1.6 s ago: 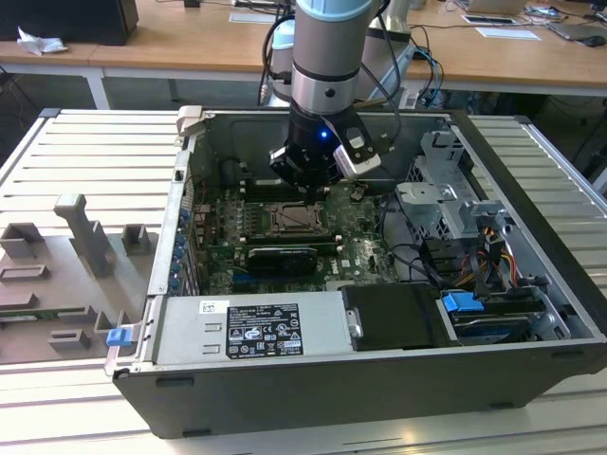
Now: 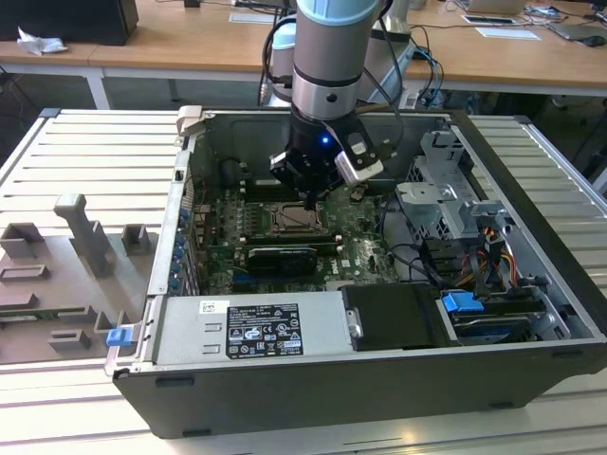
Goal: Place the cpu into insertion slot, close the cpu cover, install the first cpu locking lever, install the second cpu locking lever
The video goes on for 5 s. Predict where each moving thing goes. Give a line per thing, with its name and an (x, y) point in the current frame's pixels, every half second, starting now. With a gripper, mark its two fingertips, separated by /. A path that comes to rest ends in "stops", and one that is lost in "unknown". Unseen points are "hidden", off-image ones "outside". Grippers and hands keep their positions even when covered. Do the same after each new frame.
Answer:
gripper: (311, 209)/(310, 209) (311, 210)/(310, 210) (311, 211)/(311, 211) (310, 211)/(309, 211) (310, 215)/(310, 215) (311, 218)/(310, 218) (309, 220)/(309, 220) stops

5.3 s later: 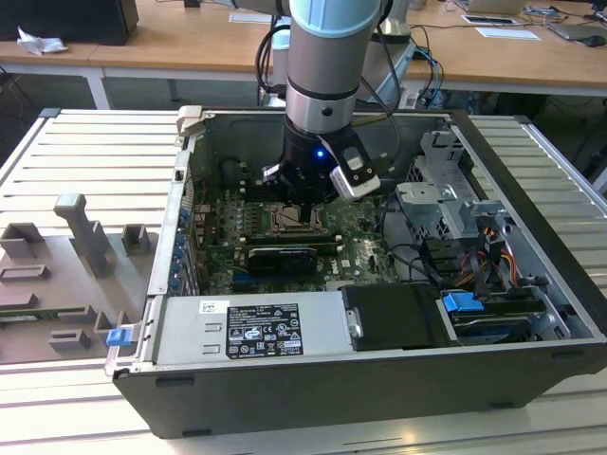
gripper: (305, 221)/(305, 221) (305, 221)/(304, 221) (303, 222)/(303, 222) (299, 222)/(298, 222) (296, 221)/(296, 221) (294, 219)/(294, 219) (293, 219)/(293, 219) stops

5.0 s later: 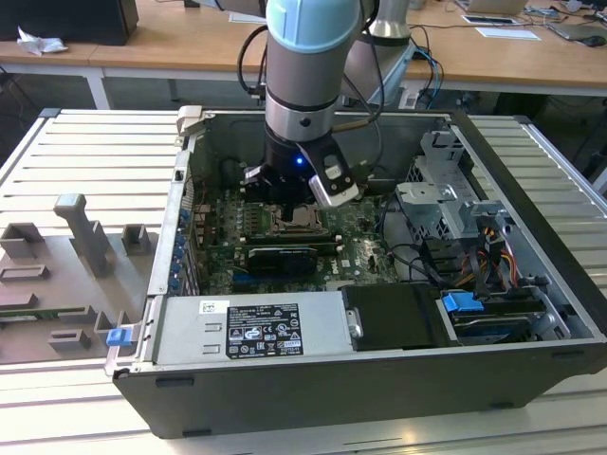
gripper: (288, 219)/(288, 219) (288, 220)/(288, 220) (287, 223)/(286, 223) (285, 226)/(285, 226) (285, 228)/(285, 228) (285, 228)/(285, 228) (285, 229)/(285, 229) (285, 230)/(284, 230) (282, 231)/(281, 231) (279, 233)/(278, 233) (275, 235)/(274, 235)

